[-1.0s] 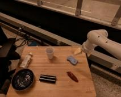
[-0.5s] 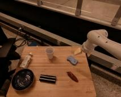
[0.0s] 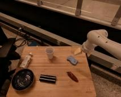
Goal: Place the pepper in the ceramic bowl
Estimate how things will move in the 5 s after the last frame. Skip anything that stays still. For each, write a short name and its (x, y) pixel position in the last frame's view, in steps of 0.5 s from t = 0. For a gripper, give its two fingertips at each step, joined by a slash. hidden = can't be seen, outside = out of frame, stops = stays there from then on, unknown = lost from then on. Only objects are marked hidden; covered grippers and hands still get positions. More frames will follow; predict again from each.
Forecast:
robot's right gripper: (75, 55)/(88, 56) (75, 55)/(88, 56) (74, 56)/(86, 56) (73, 58)/(86, 57) (72, 59)/(85, 58) (71, 61)/(84, 59) (67, 62)/(79, 58) (67, 71)/(79, 66) (67, 72)/(79, 67) (67, 73)/(78, 68) (66, 74)/(78, 68)

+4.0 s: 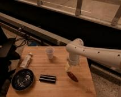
robot's right gripper: (67, 72)/(79, 67) (67, 73)/(78, 68) (66, 74)/(78, 68) (66, 74)/(78, 68) (67, 76)/(78, 71) (67, 77)/(78, 73) (67, 78)/(78, 73) (67, 78)/(78, 73) (69, 78)/(76, 75) (69, 77)/(76, 74) (68, 73)/(69, 73)

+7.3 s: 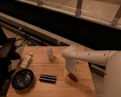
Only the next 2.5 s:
dark red pepper: (73, 77) (72, 78) (71, 78) (71, 77) (68, 72) (64, 67)
robot's right gripper: (66, 78)/(77, 73) (67, 82)/(75, 79) (70, 81)/(72, 80) (71, 79)/(71, 79) (69, 73)/(71, 72) (63, 68)/(64, 68)

